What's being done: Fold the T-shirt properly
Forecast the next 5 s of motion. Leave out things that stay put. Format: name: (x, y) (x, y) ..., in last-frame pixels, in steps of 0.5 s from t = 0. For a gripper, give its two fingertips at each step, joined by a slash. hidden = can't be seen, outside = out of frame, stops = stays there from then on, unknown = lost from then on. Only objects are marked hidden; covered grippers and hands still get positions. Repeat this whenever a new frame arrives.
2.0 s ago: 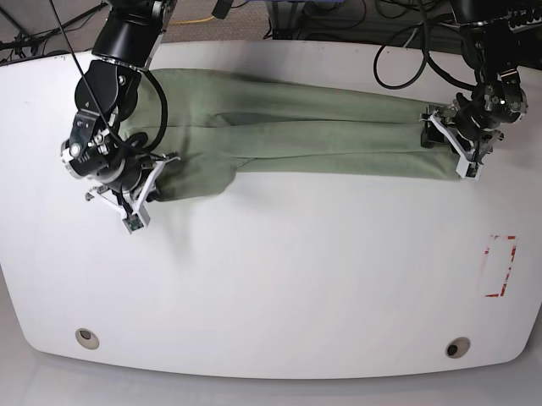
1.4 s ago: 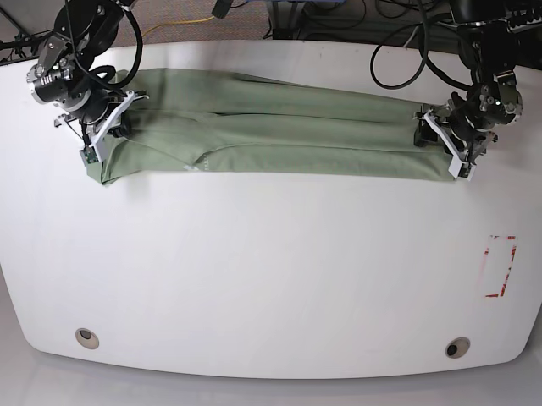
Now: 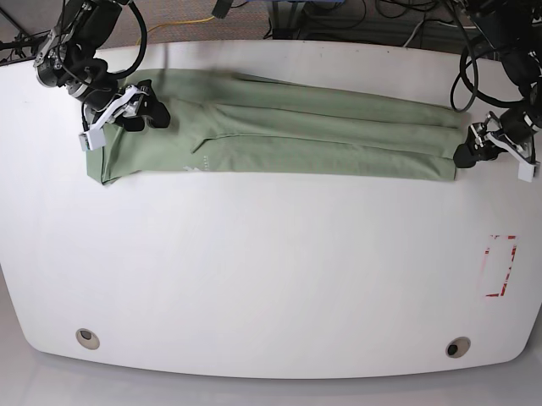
green T-shirt: (261, 129) (261, 129) (261, 129) (261, 129) (250, 129) (231, 129) (220, 131) (219, 132) (221, 133) (225, 135) (227, 135)
robot's left gripper: (487, 164)/(466, 171) (457, 160)/(435, 162) (444, 159)/(420, 160) (430, 153)/(427, 153) (418, 178)/(415, 176) (341, 166)/(337, 164) (292, 159)/(289, 156) (270, 163)/(259, 154) (200, 156)/(185, 128) (306, 189)/(284, 168) (283, 152)/(270, 136)
robot's right gripper: (162, 129)/(141, 131) (161, 128)/(140, 130) (158, 126)/(136, 128) (153, 129)/(139, 130) (146, 121)/(138, 121) (145, 123)/(137, 123) (154, 128)/(145, 128) (158, 131)/(150, 131) (158, 134)/(150, 134) (160, 140)/(152, 141) (161, 141)/(153, 142)

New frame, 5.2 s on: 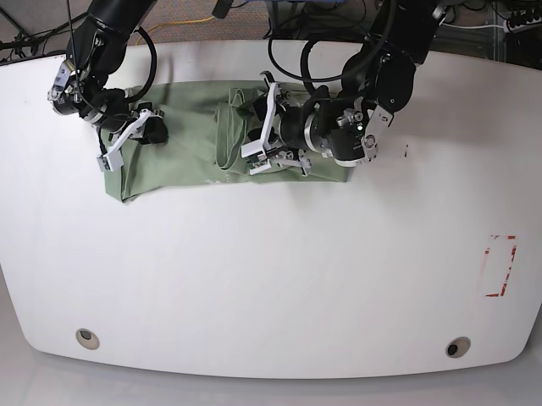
green T-shirt: (227, 135) (227, 135) (227, 135) (229, 135) (234, 135) (225, 138) (229, 144) (238, 150) (242, 150) (244, 150) (251, 151)
robot's left gripper: (252, 143)/(242, 123) (332, 164)/(317, 152) (349, 144)/(339, 137) (350, 144)/(339, 137) (349, 144)/(339, 137) (346, 147)/(336, 141) (325, 158)/(316, 153) (316, 152)/(307, 147) (316, 151)/(306, 147) (316, 154)/(306, 150) (349, 176)/(338, 171)
robot's right gripper: (161, 142)/(152, 142) (140, 159)/(119, 158) (102, 168)/(85, 162) (134, 156)/(117, 151) (157, 154)/(144, 152) (139, 162)/(136, 162) (189, 163)/(187, 164) (258, 160)/(255, 162) (275, 153)/(263, 161) (295, 163)/(269, 181) (287, 139)/(261, 164)

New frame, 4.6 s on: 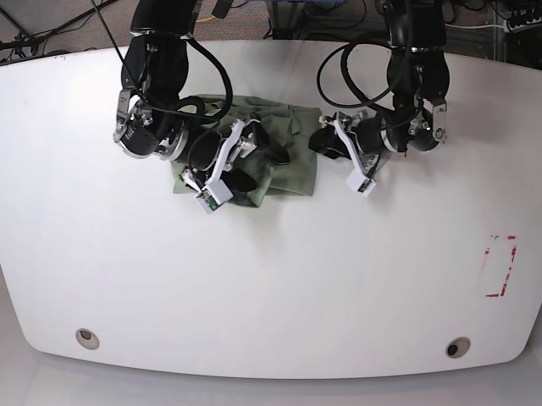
green T-shirt: (245, 150) (252, 151) (264, 153) (282, 153) (301, 154) (301, 154) (301, 154) (301, 154) (313, 154) (332, 159) (347, 165)
robot's left gripper: (324, 157)/(314, 153) (354, 177)/(344, 173) (387, 184)/(377, 180) (390, 170)/(380, 166) (389, 162)/(379, 158) (414, 179)/(403, 175) (398, 195)/(387, 189) (320, 170)/(309, 160) (342, 145)/(332, 135) (380, 166)/(370, 158) (399, 193)/(387, 184)
robot's right gripper: (287, 165)/(260, 186) (290, 137)/(264, 163) (285, 127)/(268, 149) (306, 154)/(304, 156) (354, 150)/(353, 152) (384, 119)/(366, 159) (317, 174)/(291, 201) (250, 202)/(238, 211) (264, 184)/(253, 191) (276, 177)/(266, 185) (273, 186)/(262, 196)

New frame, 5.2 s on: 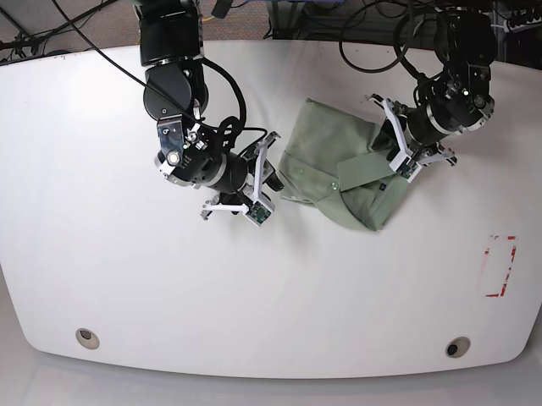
green T-shirt: (347, 165) (347, 165) (355, 167) (355, 183) (356, 189) (356, 189) (365, 200) (419, 193) (504, 166) (537, 140) (537, 140)
robot's left gripper: (389, 165)/(378, 157) (369, 126)/(358, 117) (368, 156)/(357, 149) (398, 191)/(387, 184) (427, 224)/(412, 216) (373, 216)/(337, 209) (393, 212)/(360, 209) (435, 215)/(403, 210) (537, 169)/(509, 166) outside/(540, 166) (507, 204)/(474, 197)
robot's right gripper: (278, 191)/(268, 201) (292, 194)/(282, 203) (297, 176)/(288, 184) (328, 137)/(319, 147) (324, 150)/(315, 161) (280, 173)/(269, 183) (276, 168)/(265, 178) (277, 172)/(266, 182) (276, 175)/(265, 186) (269, 171)/(258, 182) (224, 194)/(212, 202)

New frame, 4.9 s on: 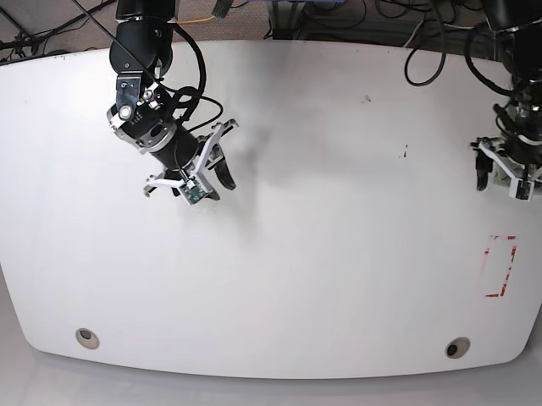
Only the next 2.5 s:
robot's left gripper: (521, 201)/(488, 193) (460, 174)/(424, 167) (438, 102)/(399, 97) (419, 19)/(387, 13) outside outside
robot's right gripper: (234, 188)/(222, 197) (179, 187)/(166, 193) (169, 124)/(156, 128) (172, 43)/(160, 46) outside outside

